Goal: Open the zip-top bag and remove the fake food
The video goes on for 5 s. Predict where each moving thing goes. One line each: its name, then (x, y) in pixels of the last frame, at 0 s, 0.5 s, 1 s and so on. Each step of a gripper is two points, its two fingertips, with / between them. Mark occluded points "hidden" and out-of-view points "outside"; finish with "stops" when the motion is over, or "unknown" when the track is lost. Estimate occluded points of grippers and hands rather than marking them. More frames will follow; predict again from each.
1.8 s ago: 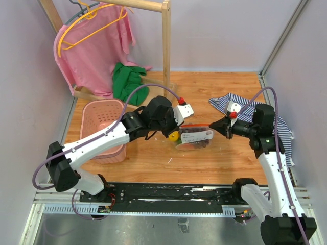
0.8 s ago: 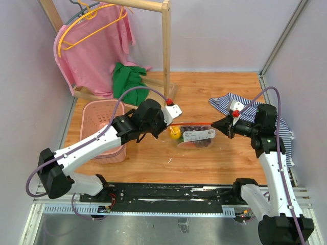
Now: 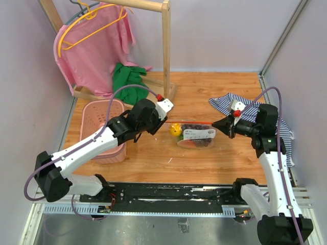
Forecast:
clear zip-top bag of fake fruit: (190, 134) (189, 135) (189, 135) (190, 135) (194, 134) (199, 137) (203, 142) (199, 143) (195, 145) (192, 146) (192, 146)
bunch of dark red grapes: (196, 130) (196, 130) (196, 131) (196, 132) (199, 133) (203, 141) (204, 149) (197, 152) (193, 155) (189, 158) (189, 158)
pink plastic basket: (103, 131) (103, 131) (103, 131) (103, 131) (103, 131) (103, 131) (103, 131) (104, 130) (106, 128) (109, 126) (108, 126)
robot's left gripper: (156, 119)/(161, 125) (146, 129)/(159, 134) (156, 140)/(161, 139) (166, 139)/(172, 136) (176, 131)/(180, 130) (185, 130)/(190, 130) (186, 130)/(191, 131) (172, 146)/(180, 148) (171, 158)/(175, 159) (164, 159)/(167, 159) (164, 153)/(169, 152)
robot's right gripper: (212, 124)/(213, 123) (212, 125)/(212, 124) (211, 126)/(211, 125) (210, 127)/(210, 126) (207, 142)/(210, 123) (197, 133)/(201, 118) (194, 141)/(199, 126) (198, 139)/(205, 125) stops

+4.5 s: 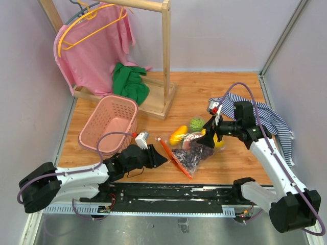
clear zip-top bag of fake fruit: (192, 146) (192, 146) (190, 143) (187, 139) (183, 132) (187, 142) (186, 143) (185, 142) (184, 140) (183, 139) (181, 139)
bunch of dark red grapes: (189, 158) (189, 158) (188, 154) (187, 149) (187, 134) (189, 147) (190, 147) (190, 146) (192, 145) (194, 144) (195, 144)
pink plastic basket: (109, 126) (108, 126) (106, 125) (103, 124) stops
robot's left gripper: (164, 159)/(167, 159) (164, 153)/(169, 152) (166, 152)/(171, 151) (172, 146)/(173, 146) (179, 116)/(179, 116) (194, 139)/(194, 139) (198, 134)/(198, 134) (200, 133)/(200, 133) (203, 132)/(203, 132) (202, 131)/(202, 131) (196, 129)/(201, 131)
robot's right gripper: (197, 141)/(203, 127) (197, 141)/(203, 127) (197, 141)/(203, 128) (198, 141)/(203, 128) (206, 129)/(218, 119) (217, 126)/(226, 119) (210, 155)/(209, 141) (204, 155)/(202, 146) (196, 145)/(195, 140) (197, 137)/(197, 127) (196, 139)/(197, 127)

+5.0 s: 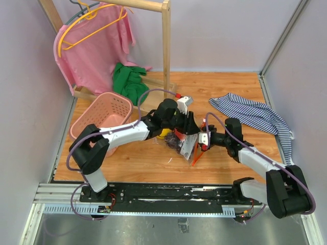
clear zip-top bag of fake fruit: (181, 139) (182, 137) (183, 137) (184, 138) (186, 138) (187, 138) (187, 138) (188, 138) stops
bunch of dark red grapes: (195, 144) (193, 146) (194, 146) (194, 148) (195, 150) (201, 150) (207, 151) (214, 152) (220, 150) (226, 146) (219, 134)
robot's left gripper: (195, 128)/(200, 131) (162, 122)/(175, 126) (165, 127)/(173, 129) (168, 128)/(175, 130) (167, 130)/(175, 132) (165, 126)/(174, 128) (172, 131)/(182, 135) (169, 131)/(179, 136) (169, 134)/(179, 141) (169, 133)/(177, 142) (169, 121)/(177, 135)
robot's right gripper: (196, 139)/(196, 128) (196, 147)/(194, 134) (196, 151)/(192, 138) (197, 155)/(192, 141) (195, 149)/(194, 147) (200, 146)/(200, 144) (207, 147)/(207, 145) (217, 151)/(216, 150) (223, 153)/(223, 152) (230, 146)/(230, 144) (225, 132)/(226, 131)

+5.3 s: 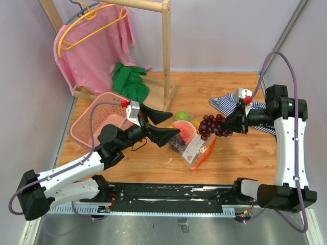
bunch of dark red grapes: (215, 127) (209, 121) (200, 122) (194, 126) (190, 128) (172, 119) (152, 113) (130, 112) (116, 113) (111, 115) (111, 117)
robot's left gripper: (173, 114)/(180, 129) (185, 116)/(191, 127) (189, 115)/(194, 126) (194, 125)/(195, 129) (189, 126)/(189, 127) (174, 122)/(175, 123) (150, 111)/(151, 111) (127, 110)/(129, 110) (110, 111)/(112, 111) (108, 114)/(110, 114) (109, 116)/(111, 116)
robot's right gripper: (219, 126)/(219, 124) (213, 122)/(213, 120) (203, 124)/(203, 122) (199, 124)/(198, 122) (201, 134)/(198, 119) (205, 139)/(204, 120) (210, 137)/(212, 120) (215, 137)/(219, 121) (218, 136)/(222, 120) (221, 136)/(225, 121) (221, 137)/(226, 122)

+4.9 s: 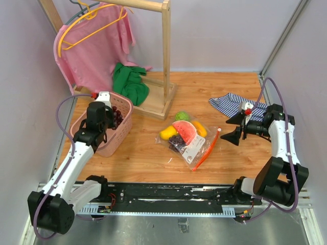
robot's left gripper: (109, 116)/(111, 116) (107, 116)/(112, 116) (94, 115)/(114, 113) (122, 110)/(132, 110) (151, 123)/(158, 126) (165, 125)/(174, 128) (170, 124)/(181, 126) (172, 127)/(182, 129) (174, 127)/(182, 129) (175, 126)/(183, 128) (176, 126)/(184, 128)
robot's right gripper: (221, 136)/(226, 122) (221, 138)/(225, 123) (220, 140)/(224, 124) (217, 145)/(221, 125) (216, 154)/(218, 137) (215, 156)/(215, 153) (208, 150)/(207, 147) (204, 146)/(204, 140) (205, 140)/(205, 129) (206, 135)/(207, 121) (206, 133)/(205, 122)

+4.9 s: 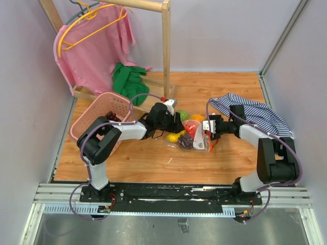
clear zip-top bag of fake fruit: (191, 133) (190, 136) (189, 138) (189, 138) (189, 138) (190, 139) (193, 140) (192, 141) stops
robot's left gripper: (176, 126)/(184, 128) (174, 128)/(182, 131) (170, 132)/(179, 134) (167, 129)/(177, 131) (174, 131)/(182, 133) (177, 131)/(183, 132) (181, 134)/(187, 136) (182, 135)/(187, 136) (180, 137)/(185, 138) (183, 138)/(187, 139) (186, 136)/(190, 136)
robot's right gripper: (206, 133)/(205, 121) (209, 151)/(205, 141) (208, 146)/(205, 134) (206, 143)/(205, 136) (205, 136)/(207, 127) (203, 140)/(206, 133) (197, 143)/(201, 136) (199, 141)/(201, 139) (200, 141)/(202, 139) (197, 146)/(200, 143) (195, 145)/(198, 144)

